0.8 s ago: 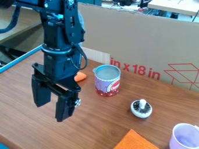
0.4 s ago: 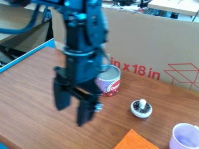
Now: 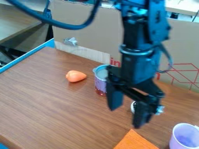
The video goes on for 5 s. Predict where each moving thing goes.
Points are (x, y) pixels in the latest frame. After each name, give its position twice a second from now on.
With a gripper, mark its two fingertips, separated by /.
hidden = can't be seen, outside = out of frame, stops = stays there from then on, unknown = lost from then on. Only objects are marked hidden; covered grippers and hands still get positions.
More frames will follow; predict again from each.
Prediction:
lavender plastic cup: (186, 139) (186, 139) (186, 139) (186, 139) (183, 136) (170, 129) (113, 109) (56, 88) (31, 81) (18, 78) (18, 80)
black robot gripper: (116, 108)/(140, 126) (151, 114)/(177, 132) (161, 124)/(186, 141) (164, 132)/(186, 145) (164, 130)/(178, 138) (152, 124)/(159, 127) (97, 108)/(104, 109) (42, 91)/(48, 91) (19, 85)/(25, 84) (7, 82)/(13, 81) (7, 86)/(13, 85)

